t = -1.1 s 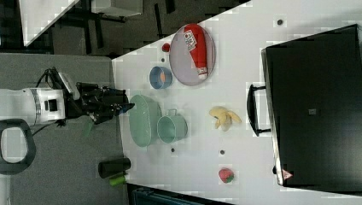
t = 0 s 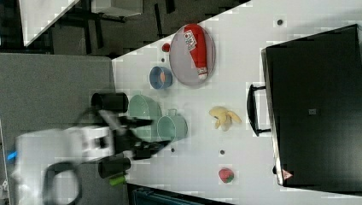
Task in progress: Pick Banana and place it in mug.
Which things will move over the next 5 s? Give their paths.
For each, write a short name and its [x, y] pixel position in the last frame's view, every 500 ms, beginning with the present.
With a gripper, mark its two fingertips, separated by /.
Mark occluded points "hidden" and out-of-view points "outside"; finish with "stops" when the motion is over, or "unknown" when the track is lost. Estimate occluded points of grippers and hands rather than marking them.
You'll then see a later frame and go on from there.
yellow plush banana: [224, 117] [224, 117] [222, 115] [220, 114] [213, 112] [178, 113] [161, 117] [151, 123] [142, 128] [148, 130] [163, 130]
robot gripper: [153, 122]/[171, 142] [195, 132]/[205, 137] [211, 130]/[218, 131] [217, 123]/[222, 124] [216, 118]/[220, 119] [182, 122]/[186, 123] [165, 126]/[169, 128] [155, 131]/[159, 133] [144, 136]/[148, 138] [143, 133]/[150, 138] [146, 127]/[158, 136]

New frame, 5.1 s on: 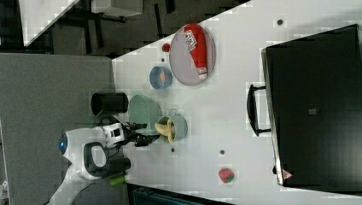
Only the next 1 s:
robot gripper: [147, 126]/[160, 136] [129, 119]/[143, 137] [111, 113]/[125, 137]

